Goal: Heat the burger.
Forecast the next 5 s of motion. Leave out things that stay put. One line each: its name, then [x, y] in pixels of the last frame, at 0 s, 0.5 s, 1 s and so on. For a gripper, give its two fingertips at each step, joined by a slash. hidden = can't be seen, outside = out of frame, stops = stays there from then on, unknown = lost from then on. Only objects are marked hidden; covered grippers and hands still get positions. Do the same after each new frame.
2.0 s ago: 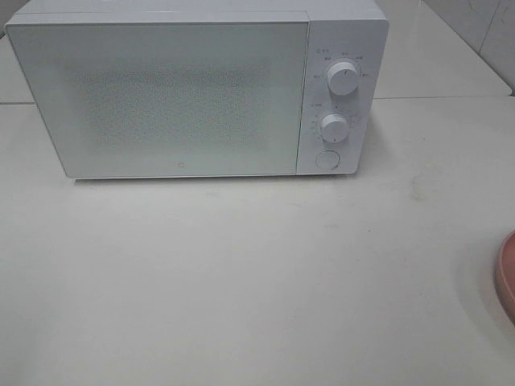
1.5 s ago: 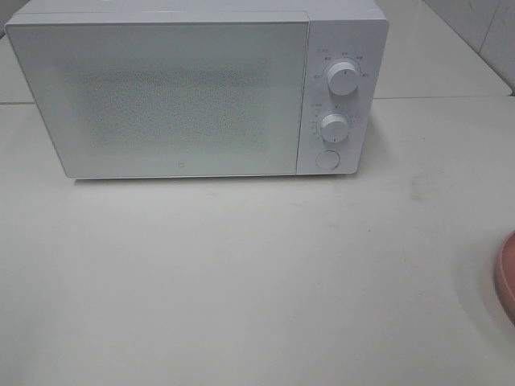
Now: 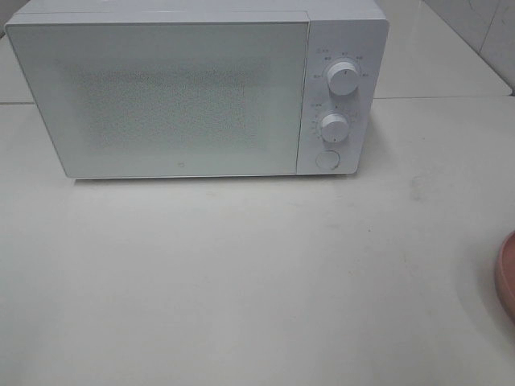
black robot gripper: outside outside [480, 114]/[485, 114] [438, 115]/[444, 113] [388, 149]/[394, 147] [355, 167]/[361, 166] [356, 161]/[362, 158] [368, 175]/[371, 171] [360, 187]/[361, 182] [344, 177]/[345, 173] [332, 169]/[333, 165]

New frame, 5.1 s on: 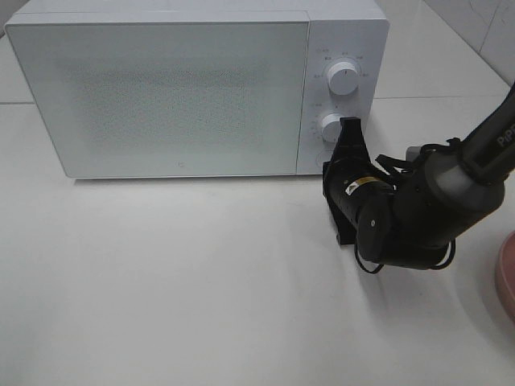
white microwave door: [167, 98] [167, 98] [167, 98] [151, 135] [118, 171] [112, 175] stops
black robot gripper: [329, 167]/[331, 163] [327, 162]/[328, 158] [325, 161]/[327, 158] [325, 161]/[327, 157] [327, 162]/[328, 158] [332, 177]/[334, 172] [332, 212]/[336, 209] [344, 251]/[349, 249] [410, 298]/[417, 294] [472, 304]/[480, 299] outside

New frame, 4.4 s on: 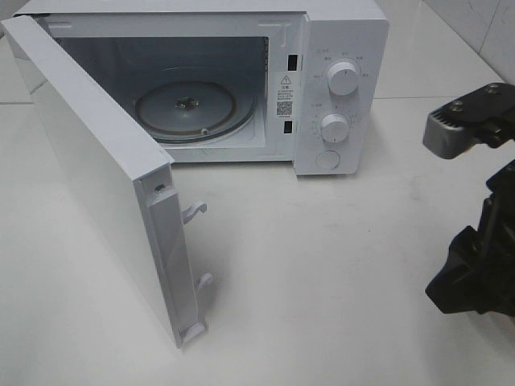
pink plate: [508, 275] [508, 275] [508, 275] [508, 275] [508, 275] [508, 275] [508, 275] [508, 275] [508, 275] hidden [501, 228]
black robot gripper: [472, 304]/[480, 299] outside outside outside [465, 294]/[513, 278] [471, 298]/[513, 281] [459, 312]/[509, 294] [473, 306]/[505, 292] [498, 302]/[507, 295] [504, 292]/[511, 284] [498, 267]/[504, 259]

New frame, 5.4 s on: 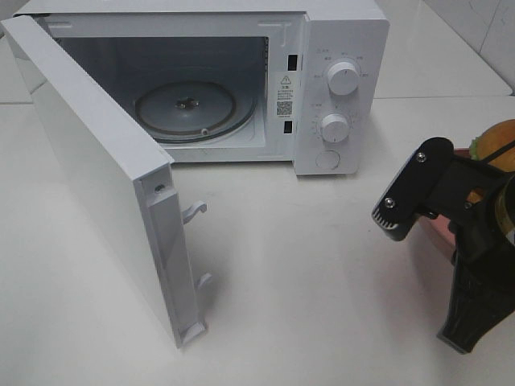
pink plate: [486, 209] [466, 203] [444, 199] [417, 200] [390, 201] [365, 204] [347, 206] [333, 202] [310, 200] [280, 197] [250, 173]
burger: [505, 167] [476, 153] [443, 145] [405, 146] [366, 146] [336, 152] [318, 157] [300, 160] [279, 162] [252, 162] [227, 139]
black robot gripper: [481, 249]/[485, 239] [481, 245]/[483, 235] [473, 241]/[476, 231] [460, 240]/[462, 230] [446, 239]/[448, 229] [431, 239]/[434, 229] [422, 241]/[424, 231] [410, 241]/[413, 231] [381, 229]/[384, 220] [346, 225]/[349, 216] [303, 196]/[307, 188]

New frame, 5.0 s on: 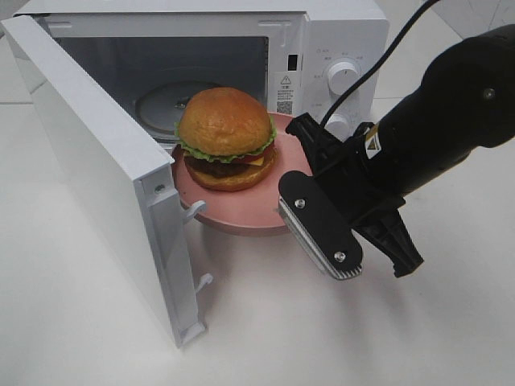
pink plate: [250, 173] [225, 162] [207, 152] [199, 143] [191, 133] [183, 124] [184, 117] [184, 111] [184, 108] stops
burger: [227, 139] [207, 131] [190, 125] [180, 114] [171, 103] [161, 92] [164, 87] [166, 83] stops
black robot gripper: [303, 196]/[307, 188] [274, 181]/[277, 173] [249, 165]/[252, 158] [237, 155]/[240, 148] [225, 146]/[227, 139] [212, 136]/[215, 129] [210, 133]/[212, 126] [208, 129]/[210, 123] [212, 145]/[212, 117] [231, 163]/[232, 122] [265, 188]/[269, 137]

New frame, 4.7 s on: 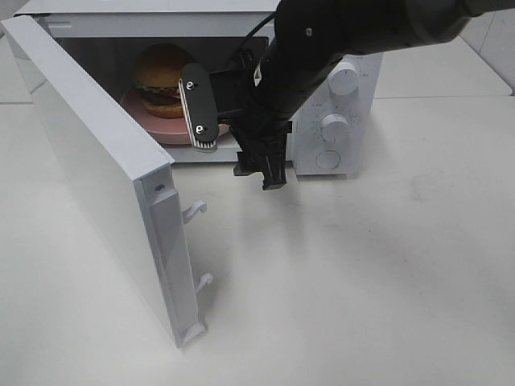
black robot gripper: [238, 170]/[240, 125] [283, 199]/[289, 146] [327, 228]/[339, 166] [371, 253]/[400, 187] outside outside outside outside outside outside outside

